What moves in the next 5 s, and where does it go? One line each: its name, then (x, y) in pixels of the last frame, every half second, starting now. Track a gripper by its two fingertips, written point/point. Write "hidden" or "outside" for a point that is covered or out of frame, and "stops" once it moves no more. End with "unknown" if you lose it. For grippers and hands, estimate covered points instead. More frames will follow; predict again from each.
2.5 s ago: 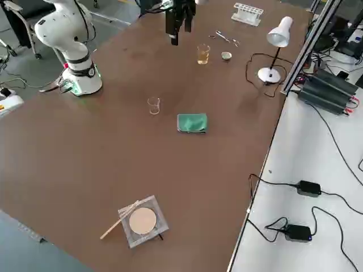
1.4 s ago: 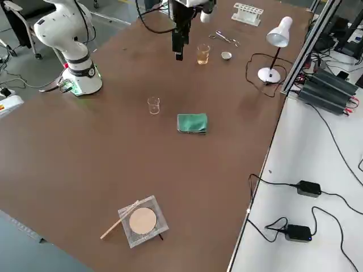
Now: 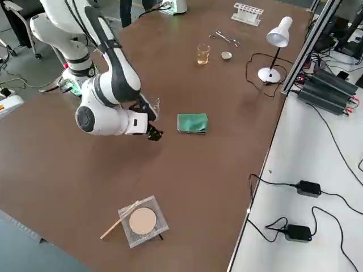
robot's left gripper: outside outside outside/(258, 0) outside/(255, 2) outside/(254, 2) (247, 1)/(253, 3) (247, 2)/(253, 4) (249, 3)/(252, 3) (250, 2)/(252, 3) outside outside
robot's right gripper: (161, 132)/(150, 117) (158, 128)/(144, 117) (152, 124)/(138, 115) (149, 123)/(135, 113) (151, 119)/(138, 109) (153, 115)/(141, 104) (157, 111)/(145, 101) (161, 110)/(149, 100) (164, 109)/(151, 100) stops

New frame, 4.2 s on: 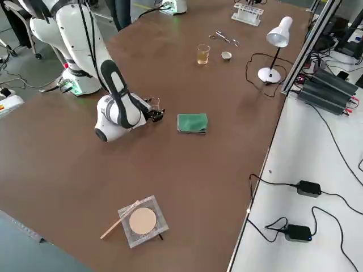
small clear glass beaker: (154, 105) (154, 105) (154, 105) (154, 105) (157, 104) (159, 104) (162, 103) (175, 93) (186, 83) (193, 74) (197, 66)
robot's left gripper: (250, 1)/(253, 2) outside outside outside outside outside outside (251, 8)/(254, 10) (236, 18)/(239, 20) (228, 23)/(230, 25) (215, 32)/(218, 34)
robot's right gripper: (164, 110)/(152, 100) (164, 110)/(152, 101) (163, 111)/(152, 102) (164, 110)/(153, 102) (164, 109)/(156, 102) (164, 107)/(158, 102) (168, 104)/(163, 100) (180, 95)/(175, 91) (192, 84)/(187, 80) (199, 76)/(195, 72) (202, 69)/(198, 64)

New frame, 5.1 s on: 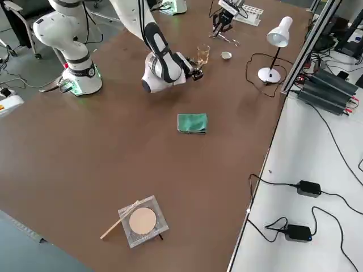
small clear glass beaker: (197, 65) (196, 62) (195, 59) (194, 58) (194, 57) (193, 57) (193, 56) stops
robot's left gripper: (213, 34)/(216, 35) (211, 36)/(214, 37) (209, 37)/(212, 38) (208, 40)/(211, 41) (210, 41)/(213, 42) (211, 40)/(213, 41) stops
robot's right gripper: (202, 67)/(198, 63) (202, 62)/(198, 57) (199, 60)/(195, 56) (198, 60)/(193, 56) (197, 58)/(192, 55) (197, 58)/(192, 55) (196, 57)/(191, 53) (196, 56)/(191, 52) stops

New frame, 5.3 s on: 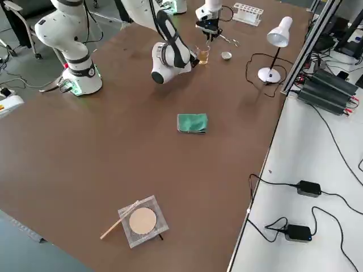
small clear glass beaker: (193, 53) (192, 51) (192, 50) (192, 44) (194, 39) (196, 34) (199, 29) stops
robot's left gripper: (209, 39)/(212, 40) (211, 34)/(214, 35) (221, 25)/(224, 27) (241, 15)/(244, 17) outside/(259, 0) outside outside outside outside outside outside
robot's right gripper: (196, 54)/(191, 50) (196, 53)/(191, 49) (195, 51)/(191, 47) (194, 43)/(190, 39) (197, 37)/(192, 32) (199, 29)/(195, 24) (200, 27)/(197, 21) (202, 27)/(200, 21) stops

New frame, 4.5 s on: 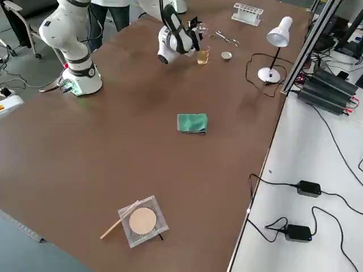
robot's left gripper: outside outside outside outside outside outside outside outside outside stops
robot's right gripper: (203, 27)/(201, 21) (203, 27)/(202, 21) (202, 27)/(201, 21) (202, 28)/(201, 22) (202, 28)/(202, 23) (203, 29)/(203, 24) (203, 30)/(203, 24) (203, 30)/(204, 25) (204, 30)/(205, 25) (205, 29)/(206, 24) (207, 30)/(208, 25)

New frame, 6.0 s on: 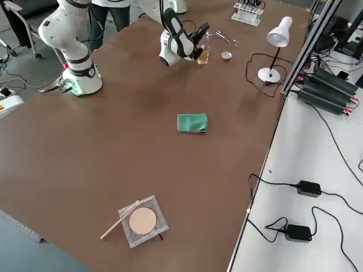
small clear glass beaker: (205, 35) (206, 35) (206, 34) (206, 33) (205, 31) (205, 27) (207, 18) (203, 32) (195, 46) (179, 60) (167, 71)
robot's left gripper: (248, 2)/(254, 3) outside outside outside outside outside outside outside outside outside outside
robot's right gripper: (207, 29)/(209, 25) (208, 29)/(210, 26) (209, 28)/(211, 24) (208, 30)/(209, 24) (207, 31)/(207, 25) (206, 27)/(205, 21) (208, 16)/(206, 10) (207, 31)/(204, 25) (197, 47)/(193, 41) (181, 62)/(176, 57) (166, 75)/(161, 70)

